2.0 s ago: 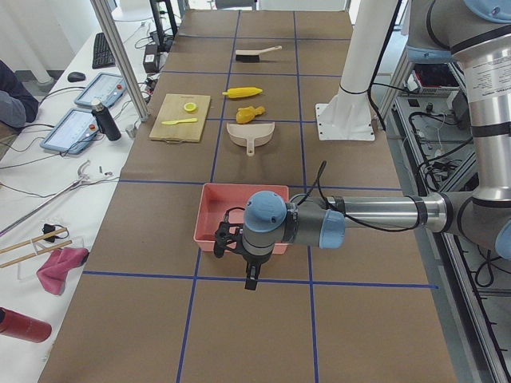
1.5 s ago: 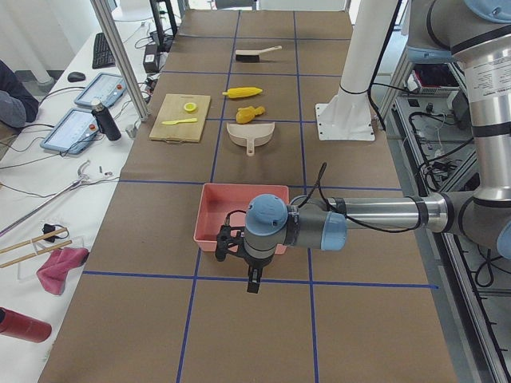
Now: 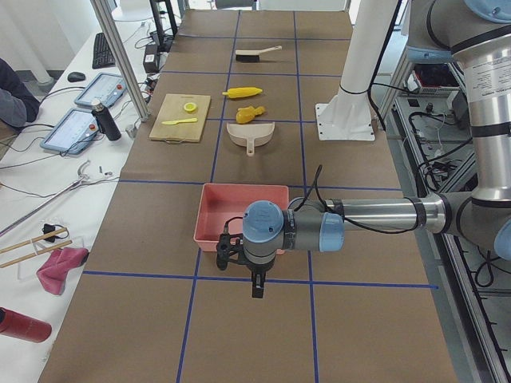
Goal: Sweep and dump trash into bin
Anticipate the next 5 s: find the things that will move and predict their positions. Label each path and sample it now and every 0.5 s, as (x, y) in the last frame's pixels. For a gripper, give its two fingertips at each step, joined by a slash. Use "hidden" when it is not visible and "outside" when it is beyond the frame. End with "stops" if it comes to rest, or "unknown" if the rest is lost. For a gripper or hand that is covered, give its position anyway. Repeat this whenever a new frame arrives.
robot's left gripper: (257, 290)/(259, 260) (258, 290)/(259, 260) (259, 291)/(260, 261) (263, 294)/(263, 263) (263, 293)/(264, 263) (261, 293)/(262, 263) (260, 293)/(261, 262) (246, 272)/(249, 244) (228, 204)/(242, 184) (224, 153)/(242, 143) (236, 139)/(255, 133)
robot's right gripper: (258, 2)/outside (257, 1)/outside (257, 2)/outside (258, 1)/outside outside (259, 3)/outside (263, 17)/(261, 11) (266, 35)/(264, 28) (268, 50)/(267, 43) (270, 54)/(269, 46) (271, 55)/(270, 48)

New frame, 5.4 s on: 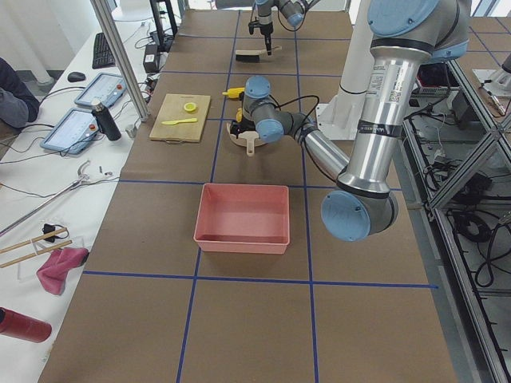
hand brush with black bristles: (255, 54) (254, 54) (250, 53) (247, 52) (243, 57) (240, 65) (239, 77) (242, 86) (248, 92) (254, 98) (259, 106)
yellow corn cob: (243, 93) (243, 93) (243, 93) (243, 93) (243, 93) (243, 93) (243, 93) (245, 96) (249, 103) (253, 109) (256, 116)
robot's left gripper: (238, 138)/(258, 137) (240, 146)/(260, 147) (238, 147)/(259, 146) (238, 147)/(258, 147) (244, 149)/(263, 148) stops
robot's right gripper: (271, 56)/(271, 51) (271, 55)/(270, 53) (268, 53)/(268, 51) (264, 52)/(264, 49) (262, 52)/(261, 49) (255, 62)/(253, 59) (253, 77)/(252, 73) (264, 87)/(263, 83) (269, 93)/(268, 90) (273, 99)/(272, 95) (276, 105)/(275, 102)

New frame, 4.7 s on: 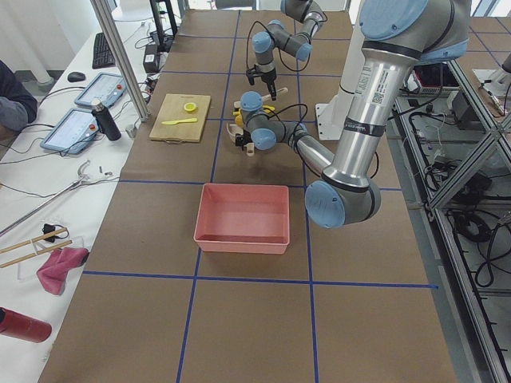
hand brush with black bristles: (256, 101) (261, 109) (262, 114) (262, 117) (263, 117) (263, 117) (263, 116) (262, 110) (260, 100) (256, 97) (255, 95)
yellow corn cob: (254, 111) (257, 119) hidden hidden hidden hidden (260, 128) (260, 128) (260, 129) (260, 129) (252, 128)
yellow-brown potato: (243, 120) (239, 125) (238, 131) (240, 137) stops
robot's left gripper: (244, 149)/(263, 148) (244, 149)/(263, 148) (243, 150)/(263, 148) (243, 150)/(263, 149) (243, 151)/(262, 149) (240, 152)/(260, 151) (237, 155)/(256, 154) (237, 155)/(256, 154) (238, 157)/(257, 157) (237, 158)/(256, 158) (242, 160)/(250, 160)
robot's right gripper: (274, 100)/(273, 97) (277, 107)/(276, 104) (279, 116)/(278, 114) (279, 118)/(278, 116) (279, 118)/(278, 116) (279, 117)/(278, 115) (278, 116)/(278, 114) (278, 110)/(277, 108) (278, 100)/(278, 98) (274, 98)/(274, 96) (273, 98)/(272, 95)

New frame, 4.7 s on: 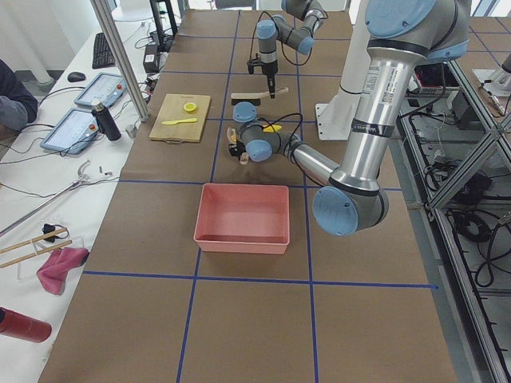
hand brush with black bristles: (255, 97) (255, 94) (255, 92) (251, 90) (246, 92) (247, 103) (250, 109) (254, 113) (258, 117) stops
yellow corn cob: (260, 129) (248, 127) (236, 124) (232, 124) (232, 124) (232, 125) (233, 127) (236, 130) stops
robot's right gripper: (273, 98)/(273, 96) (273, 97)/(273, 94) (273, 94)/(273, 91) (269, 90)/(268, 87) (263, 93)/(262, 90) (262, 104)/(262, 101) (270, 114)/(269, 111) (274, 116)/(273, 113) stops

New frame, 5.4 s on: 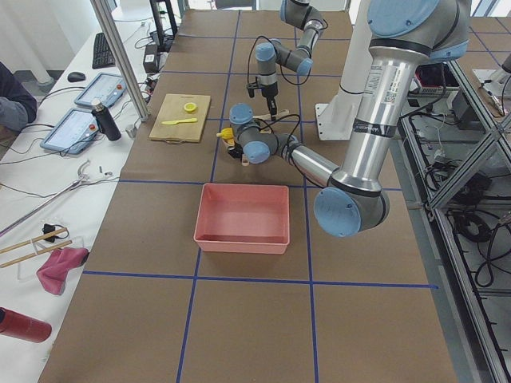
hand brush with black bristles: (256, 120) (253, 120) (250, 119) (247, 116) (242, 109) (239, 100) (239, 87) (242, 72) (250, 51) (251, 39) (253, 40)
beige dustpan: (246, 144) (246, 145) (246, 145) (246, 145) (245, 145) (245, 143) (244, 137) (240, 139) (230, 157) (228, 173) (247, 191)
yellow corn cob: (237, 133) (237, 134) (237, 134) (237, 135) (237, 135) (237, 135) (235, 128) (230, 128) (220, 143) (216, 163) (234, 185)
yellow-brown potato: (237, 142) (237, 142) (237, 143) (237, 143) (237, 143) (237, 142) (237, 136) (234, 137) (227, 153) (226, 173) (247, 195)
ginger root: hidden hidden hidden hidden hidden hidden hidden (258, 124) hidden (239, 165) (259, 178)
robot's left gripper: (242, 161)/(249, 161) (243, 162)/(250, 161) (243, 162)/(250, 162) (243, 162)/(250, 162) (243, 162)/(250, 162) (244, 160)/(251, 160) (244, 155)/(251, 155) (240, 155)/(247, 154) (238, 173)/(245, 171) (242, 196)/(250, 192) (267, 219)/(274, 214)
robot's right gripper: (273, 121)/(272, 118) (272, 124)/(271, 122) (269, 124)/(269, 123) (265, 119)/(265, 117) (261, 115)/(261, 113) (257, 102)/(258, 100) (256, 95)/(256, 93) (261, 73)/(261, 71) (269, 54)/(270, 52) (270, 43)/(270, 40) (273, 38)/(273, 36)

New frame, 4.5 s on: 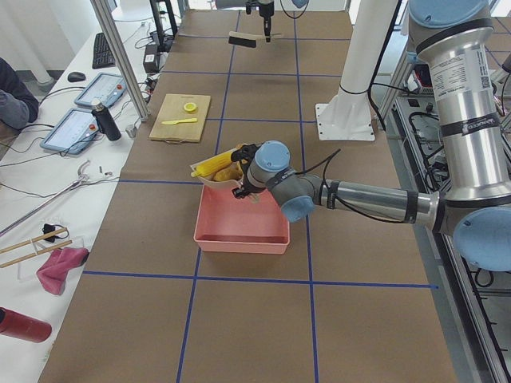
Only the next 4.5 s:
hand brush with black bristles: (251, 39) (253, 40) (257, 40) (258, 42) (257, 44) (255, 46) stops
beige dustpan: (228, 173) (247, 192) (263, 208) (264, 212) (262, 215) (259, 219) (259, 225) (259, 232) (250, 213) (241, 174)
yellow corn cob: (216, 164) (234, 185) (250, 204) (252, 210) (248, 211) (239, 209) (225, 214) (212, 219) stops
yellow-brown potato: (226, 174) (248, 196) (267, 214) (269, 219) (267, 219) (257, 214) (244, 211) (231, 207) (227, 207) (227, 207)
ginger root: (239, 165) (259, 178) (276, 191) (277, 196) (274, 197) (271, 197) (269, 203) (267, 208) hidden (267, 208)
robot's left gripper: (243, 196)/(251, 193) (268, 219)/(275, 214) (291, 234)/(298, 228) (300, 243)/(307, 237) (293, 236)/(300, 230) (284, 233)/(292, 227) (282, 239)/(289, 233) (285, 239)/(293, 233) (273, 221)/(282, 217) (247, 189)/(257, 188)
robot's right gripper: (270, 42)/(270, 40) (273, 38)/(273, 36) (274, 41)/(274, 39) (276, 42)/(276, 40) (273, 45)/(273, 42) (272, 47)/(272, 43) (271, 48)/(271, 42) (259, 40)/(260, 32) (247, 16)/(247, 9) (248, 9)/(250, 2)

